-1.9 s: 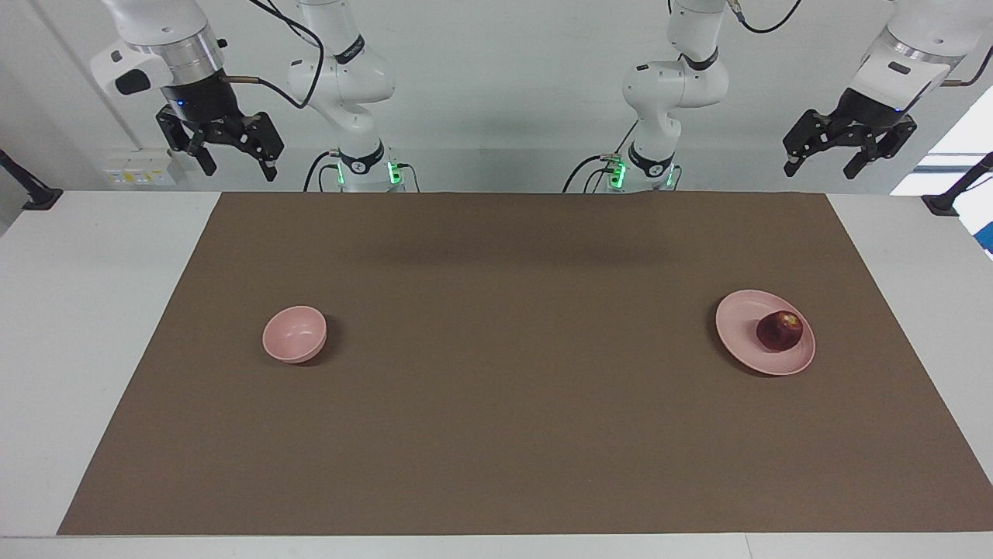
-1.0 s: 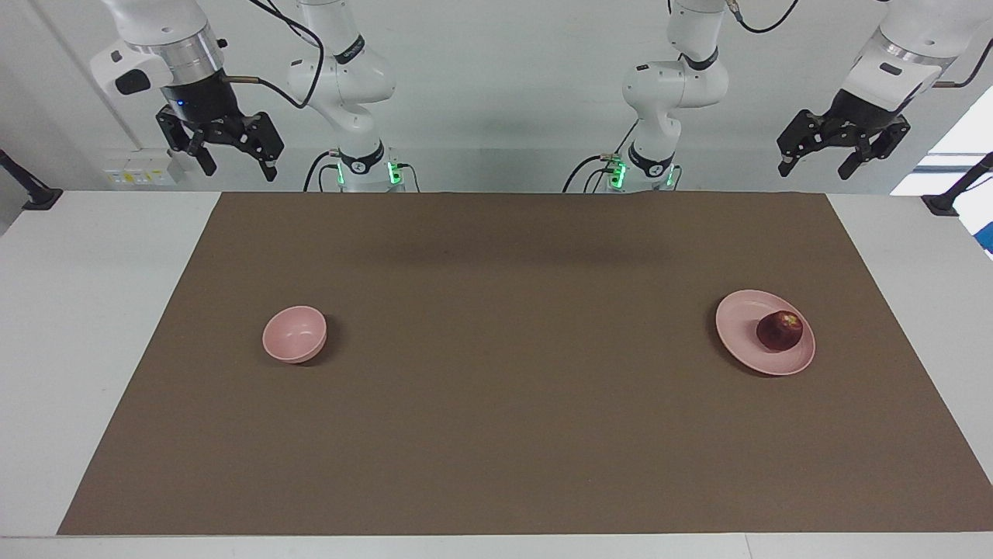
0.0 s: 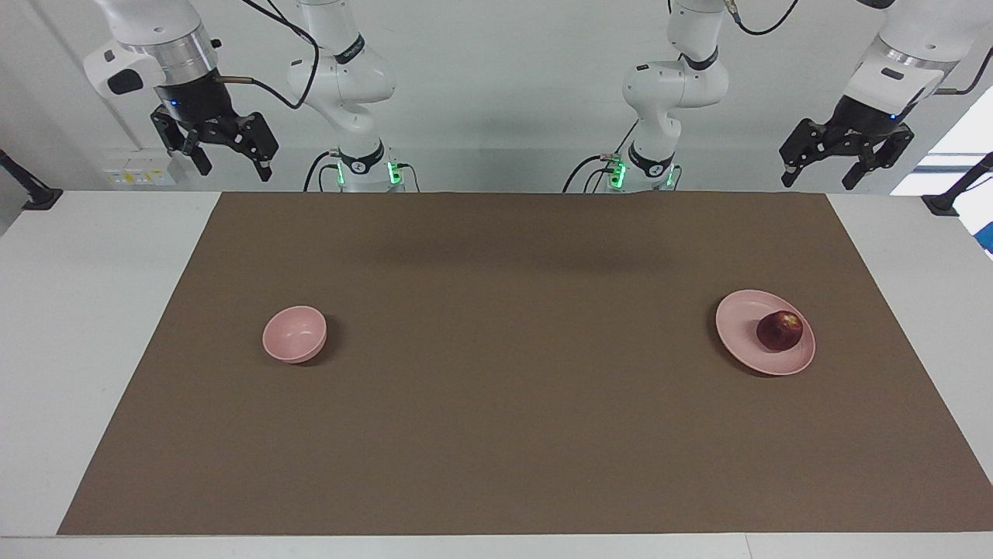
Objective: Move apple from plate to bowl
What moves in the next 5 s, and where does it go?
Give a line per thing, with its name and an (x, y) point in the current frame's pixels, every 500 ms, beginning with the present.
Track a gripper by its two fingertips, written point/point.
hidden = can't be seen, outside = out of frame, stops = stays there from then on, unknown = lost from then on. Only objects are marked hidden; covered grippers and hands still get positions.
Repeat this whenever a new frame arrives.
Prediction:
dark red apple: (780, 331) (780, 331) (780, 331) (780, 331) (780, 331) (781, 331) (763, 315) (687, 303) (587, 284) (512, 259) (467, 241)
robot's left gripper: (790, 183)/(847, 185) (784, 235)/(838, 237) (782, 281)/(832, 285) (774, 323)/(820, 326) (766, 327)/(810, 330) (773, 331)/(805, 333) (770, 314)/(804, 317) (669, 299)/(701, 303) (575, 278)/(604, 286) (494, 245)/(521, 259) (462, 227)/(486, 244)
robot's right gripper: (209, 170)/(265, 176) (212, 171)/(268, 176) (214, 171)/(271, 176) (217, 171)/(274, 176) (218, 171)/(274, 176) (218, 171)/(274, 176) (220, 171)/(277, 176) (239, 176)/(293, 178) (291, 201)/(336, 204) (334, 228)/(364, 239) (373, 235)/(388, 258)

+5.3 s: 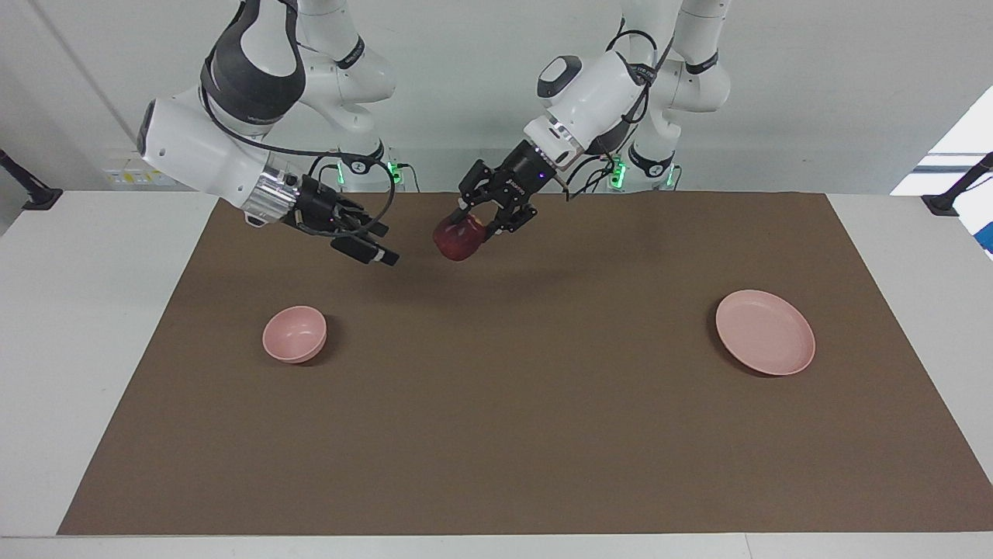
dark red apple: (458, 236) (445, 227) (444, 225) (444, 224) (444, 223) (445, 222) (443, 222) (435, 226) (387, 249) (339, 273) (298, 303)
robot's left gripper: (454, 221)/(478, 239) (442, 208)/(465, 229) (440, 208)/(463, 229) (437, 206)/(461, 227) (437, 207)/(461, 227) (437, 207)/(461, 228) (435, 199)/(467, 227) (454, 213)/(487, 240) (516, 249)/(553, 270) (594, 265)/(640, 279) (699, 254)/(755, 262)
robot's right gripper: (387, 233)/(397, 259) (414, 230)/(425, 259) (422, 224)/(432, 253) (429, 219)/(440, 248) (436, 217)/(448, 244) (438, 219)/(448, 242) (437, 219)/(448, 242) (431, 222)/(442, 245) (387, 243)/(405, 261) (326, 275)/(355, 285) (280, 308)/(312, 313)

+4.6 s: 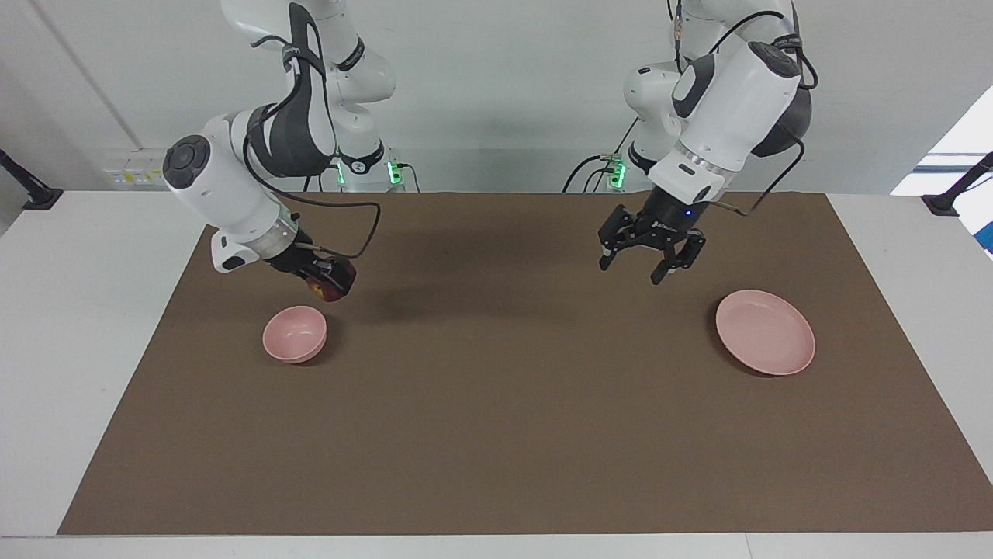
dark red apple: (329, 278) (292, 308) (289, 318) (287, 327) (288, 330) stops
robot's left gripper: (605, 268)/(652, 281) (714, 244)/(772, 251) (760, 187)/(817, 194) (765, 140)/(823, 146) (781, 139)/(840, 142) (791, 144)/(849, 146) stops
robot's right gripper: (316, 281)/(346, 290) (277, 311)/(310, 316) (275, 323)/(308, 328) (276, 327)/(308, 333) (279, 329)/(310, 334) (280, 331)/(311, 336) (280, 335)/(311, 341) (272, 336)/(312, 342) (253, 324)/(297, 330) (225, 252)/(275, 257) (264, 223)/(315, 227)

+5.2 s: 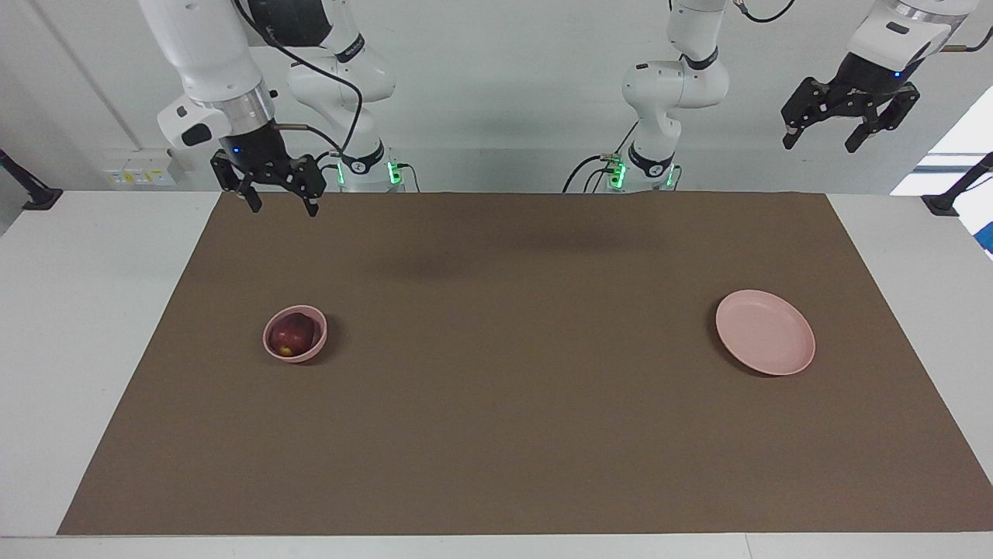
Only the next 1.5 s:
robot's right gripper: (260, 209)/(313, 213) (220, 147)/(277, 149) (217, 154)/(273, 157) (211, 154)/(269, 156)

